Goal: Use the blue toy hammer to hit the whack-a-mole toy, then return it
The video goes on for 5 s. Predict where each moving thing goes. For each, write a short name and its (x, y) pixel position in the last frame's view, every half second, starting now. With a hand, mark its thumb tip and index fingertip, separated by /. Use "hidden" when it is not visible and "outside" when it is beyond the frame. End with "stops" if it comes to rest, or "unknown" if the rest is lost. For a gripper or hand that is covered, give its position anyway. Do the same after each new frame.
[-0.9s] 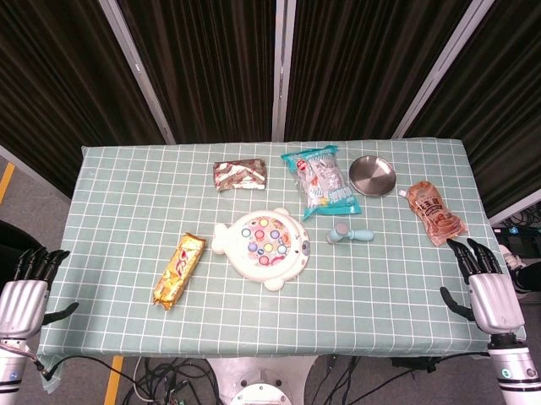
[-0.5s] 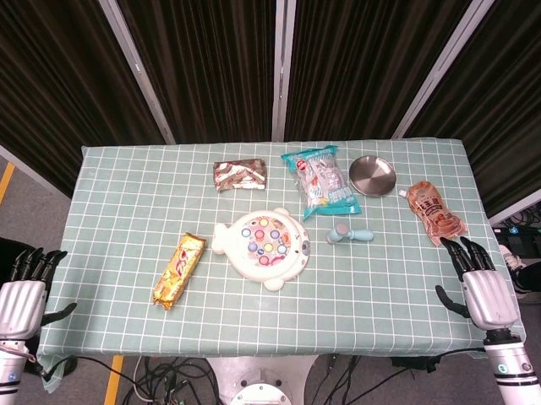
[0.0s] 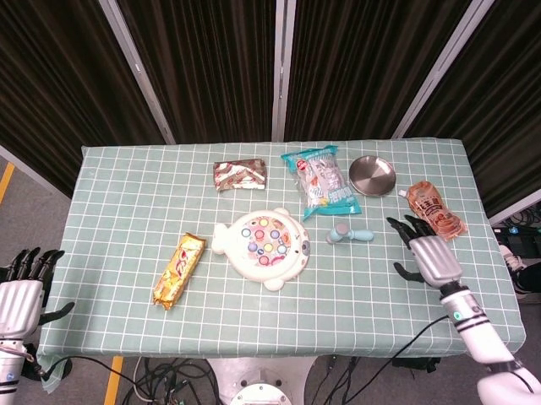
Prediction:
blue toy hammer: (349, 234) (349, 234) (349, 234) (349, 234) (349, 234) (348, 232) (339, 230) (308, 235) (291, 240) (282, 241) (275, 246)
left robot hand: (74, 304)/(64, 251) (73, 305)/(63, 252) (73, 305)/(63, 252) (70, 305)/(60, 253) (68, 306)/(58, 255) (67, 307)/(57, 256) (66, 307)/(56, 256) stops
right robot hand: (395, 263)/(387, 218) (353, 245)/(343, 214) (349, 240)/(342, 222) (347, 239)/(344, 224) (346, 238)/(344, 224) (345, 236)/(343, 223) (337, 235)/(333, 220) (307, 240)/(300, 225) (290, 245)/(282, 230) (282, 245)/(273, 230) (276, 251)/(265, 235)

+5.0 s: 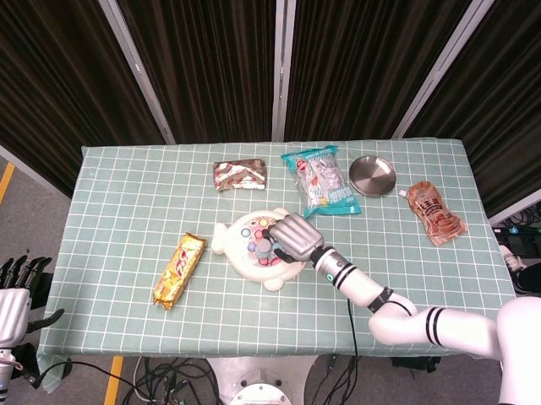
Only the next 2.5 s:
blue toy hammer: (275, 246) (280, 237) (284, 230) (300, 223) (333, 224) (347, 232)
right robot hand: (276, 251)/(265, 235) (280, 242)/(271, 227) (284, 235)/(275, 220) (299, 228)/(291, 213) (331, 230)/(327, 214) (345, 238)/(341, 222)

